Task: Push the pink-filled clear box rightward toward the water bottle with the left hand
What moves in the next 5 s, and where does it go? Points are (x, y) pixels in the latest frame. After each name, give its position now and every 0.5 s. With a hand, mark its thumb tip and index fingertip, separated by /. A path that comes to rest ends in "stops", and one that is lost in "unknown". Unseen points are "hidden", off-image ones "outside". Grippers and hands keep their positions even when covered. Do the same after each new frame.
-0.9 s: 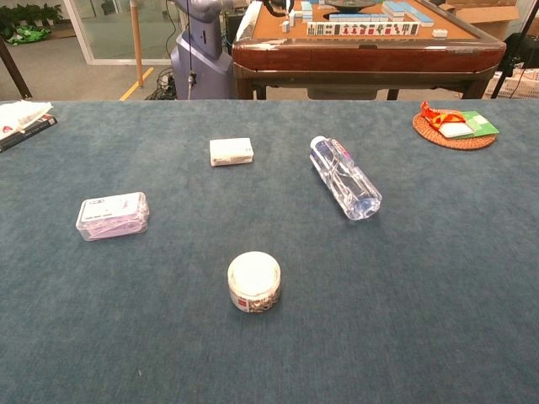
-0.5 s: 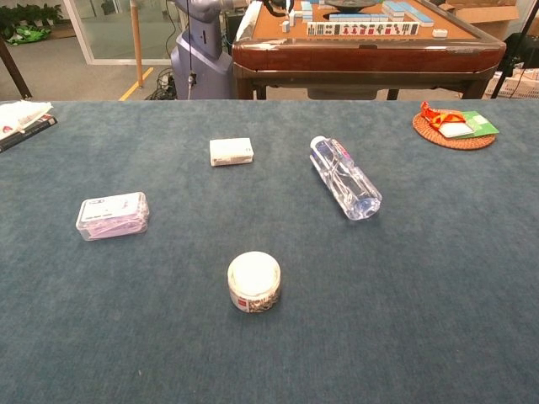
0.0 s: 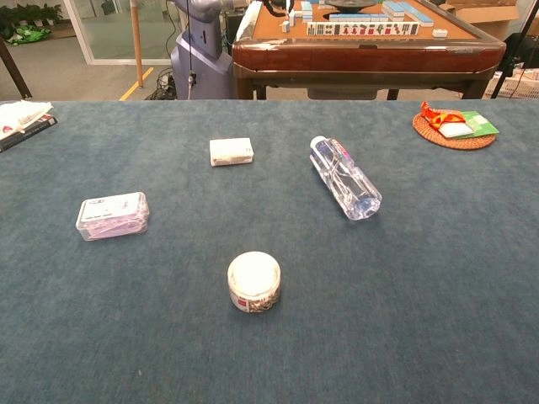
clear box with pink contents: (113, 216) (113, 216) (113, 216) (113, 216) (113, 216) (118, 216) (149, 215) (193, 213) (230, 208) (248, 207) (248, 207)
left robot hand: outside outside (14, 212)/(50, 132) (24, 215)/(60, 137) (50, 215)/(85, 140) (80, 215)/(114, 141) (117, 214)/(152, 139) (160, 213)/(195, 138) (197, 208)/(232, 131) (209, 203)/(243, 124) (63, 200)/(109, 109)

